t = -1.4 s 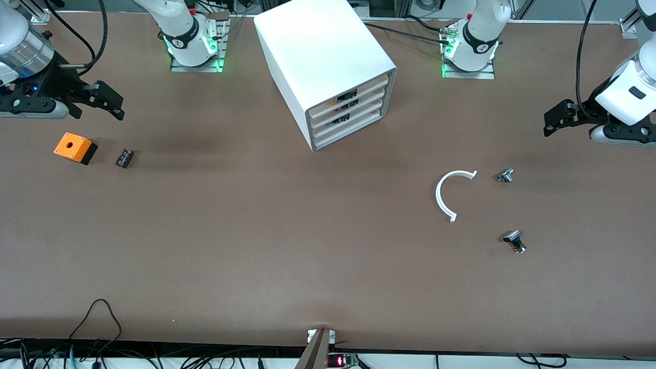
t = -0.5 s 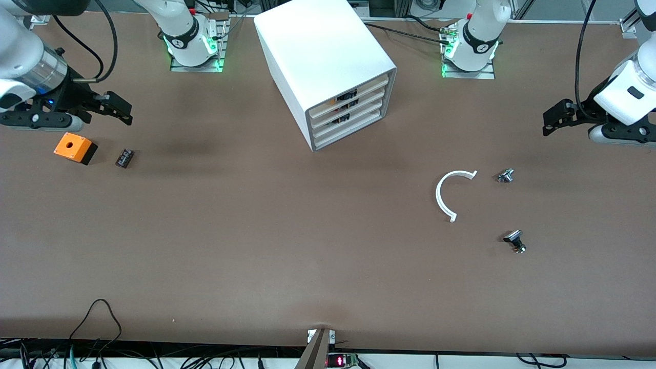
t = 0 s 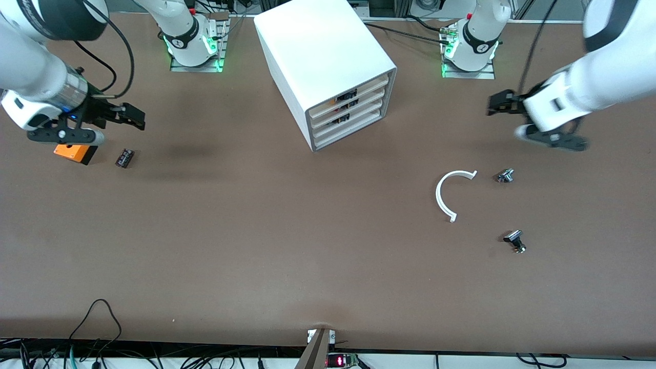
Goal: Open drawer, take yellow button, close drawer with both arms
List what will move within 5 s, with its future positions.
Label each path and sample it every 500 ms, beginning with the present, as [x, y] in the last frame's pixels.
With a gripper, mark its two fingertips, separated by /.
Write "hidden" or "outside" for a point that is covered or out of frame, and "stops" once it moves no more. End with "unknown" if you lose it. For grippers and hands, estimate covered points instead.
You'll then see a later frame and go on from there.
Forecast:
white drawer: [337, 70] [337, 70] [337, 70] [337, 70] [337, 70] [339, 73] [341, 77] [356, 101] [365, 117] stops
yellow button with black body: [343, 97] [343, 97] [343, 97] [343, 97] [343, 97] [345, 99] [348, 100] [366, 124] [376, 141] stops
robot's left gripper: [487, 112]/[522, 121] [435, 111]/[455, 128] [401, 111]/[409, 127] [379, 93]/[382, 106] [371, 86]/[372, 97] [362, 85]/[362, 91] [364, 89]/[364, 91] [384, 116]/[384, 118] [398, 135]/[397, 137] [414, 138]/[416, 150] [444, 140]/[455, 154]
robot's right gripper: [106, 126]/[142, 127] [129, 139]/[163, 142] [163, 147]/[195, 156] [200, 156]/[227, 173] [225, 165]/[249, 187] [249, 168]/[269, 193] [271, 169]/[288, 197] [300, 164]/[315, 192] [343, 143]/[360, 168] [368, 130]/[387, 154] [372, 134]/[390, 155]

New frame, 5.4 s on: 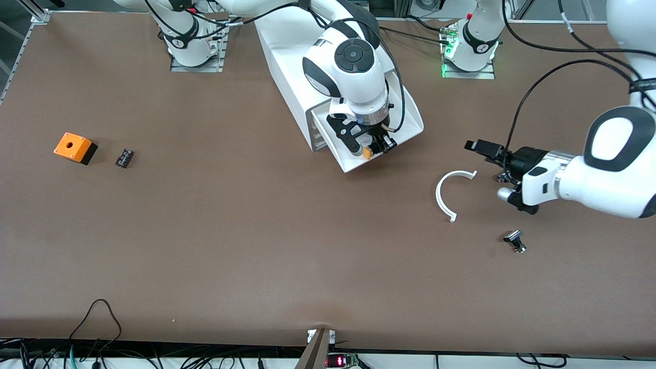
white drawer: [367, 121] [367, 121] [367, 121] [367, 121] [367, 121] [367, 121] [367, 121] [357, 106] [345, 87] [338, 73] [337, 70]
yellow button with black body: [375, 148] [368, 140] [306, 158] [224, 180] [150, 195] [125, 199] [138, 192] [142, 191] stops
robot's left gripper: [467, 145]/[486, 156] [500, 147]/[533, 159] [508, 157]/[544, 167] [476, 177]/[510, 180] [450, 185]/[482, 184] [400, 178]/[428, 170] [384, 169]/[411, 158] [368, 150]/[395, 139] [354, 128]/[381, 119] [344, 114]/[372, 105] [342, 111]/[370, 103]
robot's right gripper: [377, 140]/[385, 151] [370, 133]/[379, 143] [321, 146]/[333, 155] [223, 167]/[238, 171] [137, 185]/[152, 186] [116, 192]/[129, 191] [134, 185]/[145, 185] [134, 187]/[153, 188] [128, 191]/[155, 190] [108, 183]/[139, 178] [104, 170]/[138, 169]

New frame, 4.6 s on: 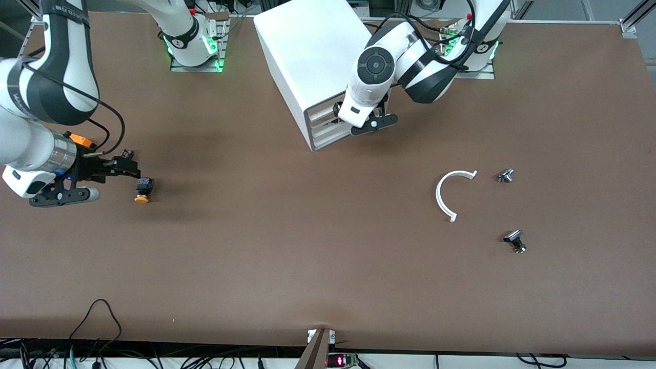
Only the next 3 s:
robot's left gripper: [344, 113]/[371, 105] [342, 110]/[369, 102] [347, 116]/[375, 106] [410, 147]/[444, 141] [482, 154]/[520, 155] [545, 148]/[590, 150] [548, 135]/[589, 137]
robot's right gripper: [105, 179]/[137, 175] [101, 161]/[135, 163] [88, 133]/[127, 135] [79, 120]/[119, 122] [77, 121]/[118, 118] [66, 112]/[108, 110] [68, 114]/[110, 112]

